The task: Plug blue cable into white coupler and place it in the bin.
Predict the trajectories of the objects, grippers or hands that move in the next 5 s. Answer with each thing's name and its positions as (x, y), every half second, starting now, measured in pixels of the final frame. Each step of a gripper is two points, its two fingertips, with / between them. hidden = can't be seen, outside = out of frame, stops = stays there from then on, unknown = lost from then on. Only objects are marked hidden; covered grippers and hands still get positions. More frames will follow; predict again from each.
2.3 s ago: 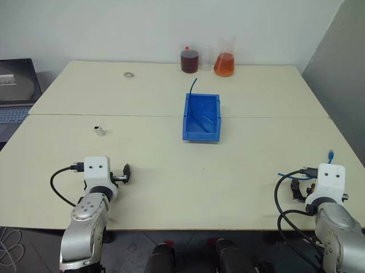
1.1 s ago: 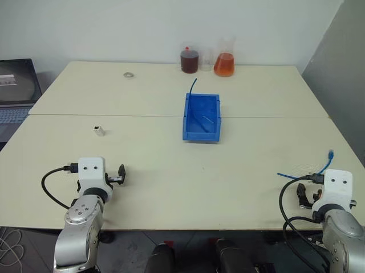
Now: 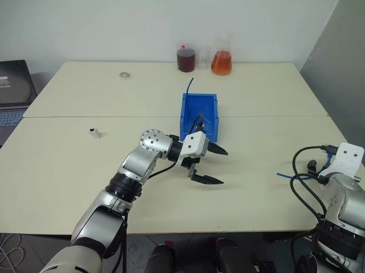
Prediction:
blue ethernet cable: (309, 177) (309, 177) (309, 177) (318, 179) (219, 160) (197, 162) (183, 164) (184, 163) (184, 163) (184, 163) (195, 155)
left gripper: (228, 154)/(224, 183) (227, 148)/(226, 176) (225, 143)/(228, 170) (206, 147)/(212, 173) (137, 176)/(161, 184) (125, 180)/(151, 185) (121, 180)/(147, 185) (135, 161)/(151, 175) (147, 149)/(152, 168) (150, 154)/(152, 170) (160, 151)/(161, 160)
right gripper: (311, 161)/(336, 166) (315, 161)/(334, 164) (322, 159)/(330, 161) (311, 161)/(314, 159) (196, 151)/(197, 148) (175, 160)/(177, 153) (169, 165)/(173, 150) (193, 164)/(200, 142) (215, 163)/(224, 141) (221, 160)/(231, 140) (219, 160)/(230, 140)

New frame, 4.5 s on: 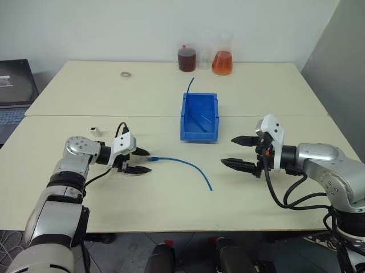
blue ethernet cable: (184, 163) (195, 155) (225, 114) (257, 79) (271, 74) (278, 74) (279, 73) (279, 72) (274, 74) (266, 77) (264, 78)
left gripper: (150, 154)/(152, 170) (160, 151)/(161, 160) (184, 130)/(186, 134) (205, 116)/(206, 119) (212, 121)/(213, 124) (214, 130)/(215, 133) (206, 133)/(209, 138) (198, 136)/(203, 143) (133, 146)/(153, 152) (91, 149)/(117, 150) (86, 138)/(111, 139)
right gripper: (221, 160)/(231, 140) (219, 160)/(230, 140) (215, 153)/(225, 135) (220, 127)/(226, 118) (218, 122)/(222, 115) (216, 123)/(218, 117) (215, 122)/(216, 117) (214, 121)/(215, 118) (209, 122)/(211, 119) (205, 125)/(206, 122) (204, 125)/(205, 122)

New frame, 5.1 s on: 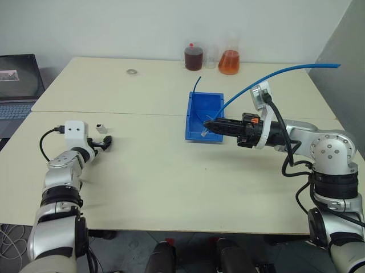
blue ethernet cable: (264, 78) (266, 79) (268, 80) (261, 94) (247, 118) (229, 133) (218, 150) (217, 154) (213, 158) (212, 163) (210, 155)
white coupler: (99, 131) (100, 131) (101, 130) (128, 144) (173, 168) (192, 177) stops
left gripper: (87, 135)/(111, 136) (91, 134)/(109, 134) (95, 132)/(107, 132) (125, 145)/(133, 147) (173, 166)/(177, 173) (194, 174)/(196, 184) (194, 174)/(196, 184) (193, 174)/(195, 184) (191, 174)/(194, 184) (189, 173)/(191, 185) (183, 165)/(183, 186)
right gripper: (204, 125)/(205, 122) (206, 124)/(208, 122) (209, 123)/(210, 121) (206, 134)/(208, 131) (202, 154)/(203, 149) (190, 162)/(191, 157) (189, 171)/(190, 166) (188, 173)/(189, 168) stops

